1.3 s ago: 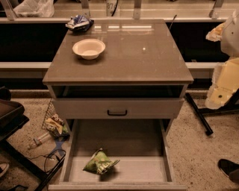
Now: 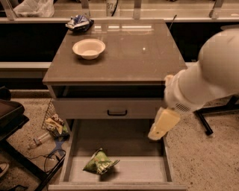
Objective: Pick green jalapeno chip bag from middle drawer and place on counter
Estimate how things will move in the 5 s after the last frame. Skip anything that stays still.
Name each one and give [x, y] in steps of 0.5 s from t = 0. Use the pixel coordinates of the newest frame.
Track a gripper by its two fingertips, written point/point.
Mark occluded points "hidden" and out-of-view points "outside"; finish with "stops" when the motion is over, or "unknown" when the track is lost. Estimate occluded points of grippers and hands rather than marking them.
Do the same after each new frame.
robot gripper: [152, 137]/[167, 78] [133, 143]/[149, 91] [119, 141]/[138, 94] [114, 146]/[134, 101] [104, 156]/[124, 115] [92, 164]/[113, 125] [86, 170]/[107, 132] [83, 174]/[103, 138] [83, 177]/[103, 143] [88, 170]/[98, 151] [91, 166]/[96, 155]

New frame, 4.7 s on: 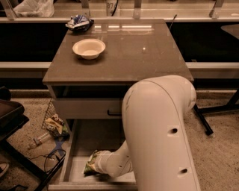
green jalapeno chip bag: [98, 163] [98, 165] [97, 161] [99, 146] [100, 126] [114, 120] [113, 119] [124, 101] [140, 75] [152, 51] [157, 32]
robot gripper: [90, 167]/[97, 154] [92, 165]/[96, 156] [92, 160]/[96, 153] [93, 143]/[96, 139] [94, 123]/[98, 118] [105, 115]/[108, 110] [105, 114]/[108, 109] [115, 94]/[118, 89] [125, 68]/[129, 62] [136, 42]/[140, 37] [144, 23]/[147, 19]

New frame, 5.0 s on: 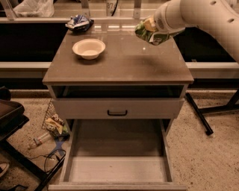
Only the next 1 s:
green jalapeno chip bag: [157, 32] [162, 35] [162, 40]
robot gripper: [144, 23]/[147, 19] [153, 28]/[156, 24] [154, 33]/[157, 29]

